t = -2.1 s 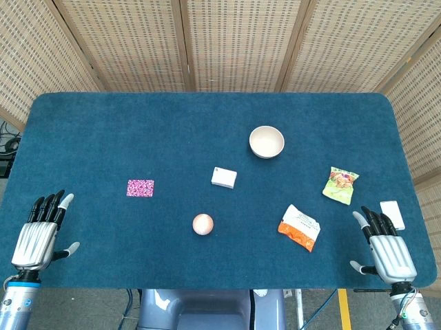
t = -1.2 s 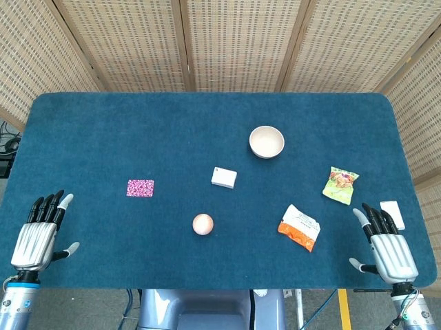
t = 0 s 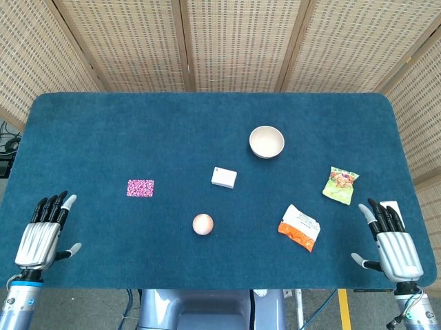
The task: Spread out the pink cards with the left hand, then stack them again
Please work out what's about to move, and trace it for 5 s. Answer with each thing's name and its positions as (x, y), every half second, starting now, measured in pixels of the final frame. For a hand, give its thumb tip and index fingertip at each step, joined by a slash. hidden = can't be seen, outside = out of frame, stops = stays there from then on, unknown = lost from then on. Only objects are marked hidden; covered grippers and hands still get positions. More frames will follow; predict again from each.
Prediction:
pink patterned card: (140, 188) (140, 188) (140, 188) (140, 188) (140, 188) (140, 188) (139, 188) (136, 187) (126, 187) (111, 188) (105, 188)
left robot hand: (80, 244)/(75, 196) (87, 243)/(85, 196) (102, 238)/(107, 194) (112, 221)/(121, 192) (124, 214)/(132, 191) (136, 212)/(142, 190) (141, 213)/(146, 190) (136, 213)/(142, 189) (124, 214)/(129, 190) (108, 214)/(113, 190) (106, 211)/(111, 187)

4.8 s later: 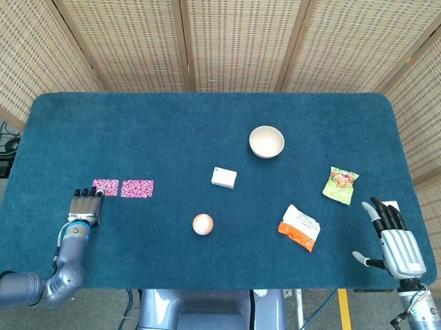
pink patterned card: (134, 189) (134, 189) (134, 189) (134, 189) (132, 190) (131, 201) (131, 214) stops
left robot hand: (99, 214)/(103, 190) (116, 207)/(123, 182) (135, 209)/(141, 185) (133, 210)/(138, 186) (131, 214)/(136, 189) (127, 227)/(135, 201) (125, 239)/(134, 213) (127, 222)/(134, 189) (130, 205)/(134, 169) (134, 198)/(136, 167) (136, 200)/(139, 173)

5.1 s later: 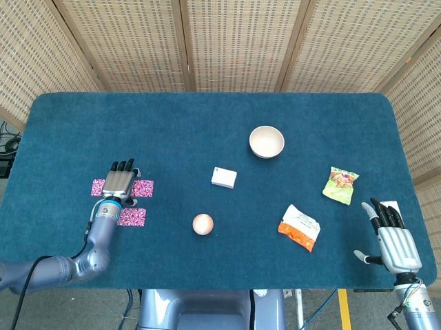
pink patterned card: (140, 188) (140, 188) (140, 188) (140, 188) (140, 188) (140, 188) (139, 188) (138, 188) (128, 184) (112, 181) (96, 184)
left robot hand: (136, 201)/(140, 174) (135, 199)/(138, 174) (134, 198)/(136, 175) (134, 199)/(136, 177) (133, 198)/(135, 177) (133, 197)/(135, 179) (132, 197)/(134, 179) (131, 196)/(133, 178) (121, 191)/(122, 176) (104, 189)/(104, 174) (88, 192)/(87, 178)

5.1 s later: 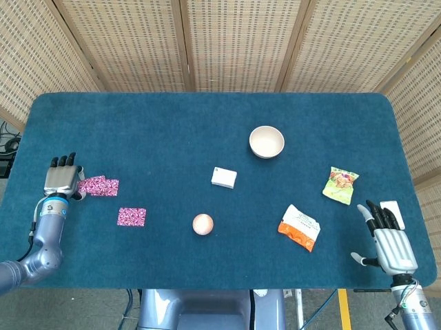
pink patterned card: (92, 185) (92, 185) (97, 186) (99, 187) stops
left robot hand: (85, 193)/(83, 179) (85, 193)/(83, 179) (90, 194)/(88, 178) (92, 196)/(91, 175) (100, 199)/(100, 175) (115, 212)/(117, 185) (122, 227)/(127, 200) (123, 229)/(128, 202) stops

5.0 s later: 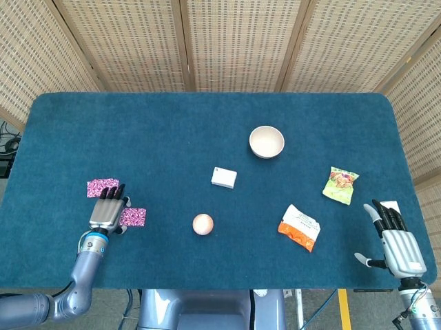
pink patterned card: (132, 217) (132, 219) (131, 218) (124, 209) (111, 197) (99, 188) (98, 186) (102, 187) stops
left robot hand: (126, 228)/(130, 205) (126, 228)/(130, 208) (126, 227)/(129, 208) (119, 219)/(121, 198) (106, 207)/(107, 187) (94, 198)/(93, 179) (92, 196)/(91, 176) (94, 197)/(93, 173) (96, 200)/(96, 171) (95, 221)/(96, 181) (85, 245)/(85, 200)

